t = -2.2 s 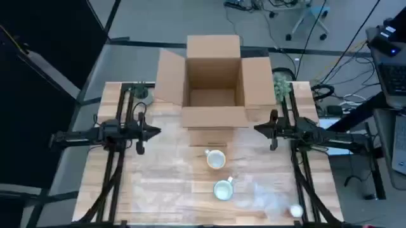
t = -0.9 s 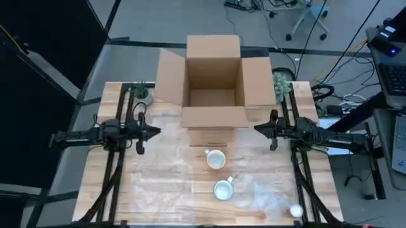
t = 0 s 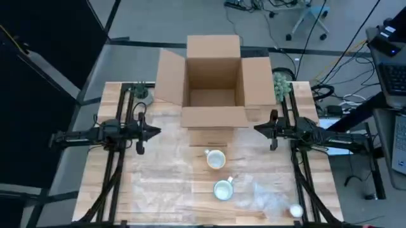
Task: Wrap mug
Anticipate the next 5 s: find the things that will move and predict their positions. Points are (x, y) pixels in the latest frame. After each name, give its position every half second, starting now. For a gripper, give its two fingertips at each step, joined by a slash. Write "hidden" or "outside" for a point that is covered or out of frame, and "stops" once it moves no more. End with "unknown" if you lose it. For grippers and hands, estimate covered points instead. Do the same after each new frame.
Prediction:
left gripper: (161, 130)/(161, 131) (161, 130)/(161, 131) (152, 127)/(152, 128) (172, 152)/(171, 153) (198, 170)/(196, 175) (213, 168)/(209, 176) (212, 165)/(208, 173) (205, 164)/(202, 170) (199, 164)/(197, 168) (180, 163)/(179, 166) (159, 161)/(157, 165)

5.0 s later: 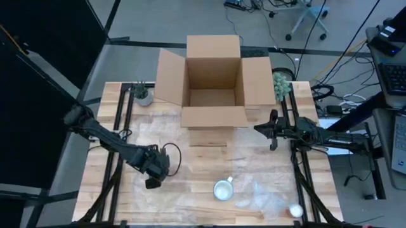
bubble wrap sheet: (163, 168) (163, 168) (163, 168) (163, 168) (163, 168) (163, 168) (163, 168) (163, 168) (163, 168) (163, 162) (163, 152)
left gripper: (159, 161)/(157, 165) (158, 161)/(157, 165) (157, 160)/(155, 168) (152, 184)/(149, 192) (147, 209)/(143, 217) (149, 220)/(144, 227) (152, 221)/(147, 227) (150, 221)/(147, 225) (149, 220)/(147, 224) (150, 203)/(149, 205) (153, 173)/(152, 175)

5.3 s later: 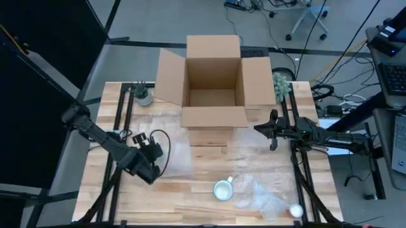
left gripper: (155, 154)/(154, 156) (162, 152)/(161, 154) (164, 152)/(163, 154) (166, 153)/(165, 155) (166, 153)/(165, 155) (166, 153)/(165, 155) (167, 153)/(166, 155) stops
right gripper: (254, 127)/(254, 128) (254, 127)/(254, 128) (254, 127)/(254, 128) (254, 126)/(254, 127) (263, 116)/(263, 117) (240, 139)/(240, 141) (215, 152)/(215, 153) (189, 157)/(189, 158) (183, 158)/(183, 159) (176, 156)/(176, 157) (172, 155)/(172, 157)

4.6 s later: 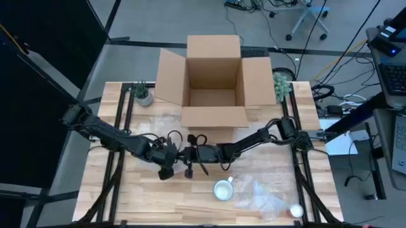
left gripper: (170, 153)/(169, 155) (169, 153)/(169, 155) (169, 153)/(168, 155) (169, 150)/(167, 159) (166, 148)/(164, 159) (160, 149)/(156, 160) (165, 154)/(162, 163) (169, 156)/(168, 160) (169, 157)/(168, 160) (166, 156)/(165, 158) (167, 151)/(166, 153)
right gripper: (174, 155)/(174, 157) (172, 155)/(172, 157) (169, 156)/(169, 158) stops

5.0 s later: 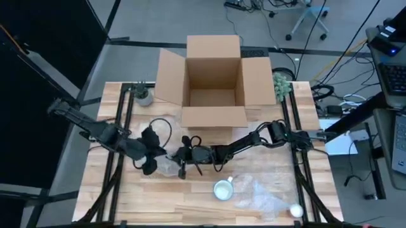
left gripper: (167, 151)/(166, 153) (165, 150)/(165, 155) (165, 147)/(165, 155) (165, 143)/(165, 153) (165, 147)/(164, 157) (164, 150)/(162, 161) (166, 153)/(163, 164) (168, 155)/(165, 165) (169, 156)/(166, 165) stops

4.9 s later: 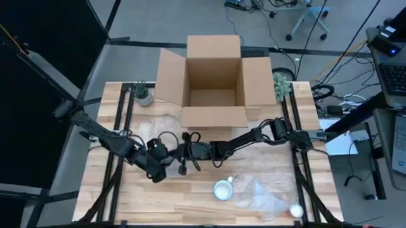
left gripper: (170, 157)/(168, 165) (171, 158)/(169, 165) (162, 149)/(162, 158) (147, 150)/(148, 159) (153, 156)/(154, 166) (154, 158)/(157, 168) (156, 162)/(159, 170) (157, 165)/(158, 174) (156, 166)/(157, 175) (158, 164)/(161, 173) (161, 161)/(165, 171)
right gripper: (167, 152)/(167, 154) (167, 151)/(167, 153) (169, 151)/(169, 153) (168, 151)/(168, 153) (172, 151)/(172, 153) (174, 151)/(174, 153) (170, 156)/(170, 158) (164, 162)/(164, 164) stops

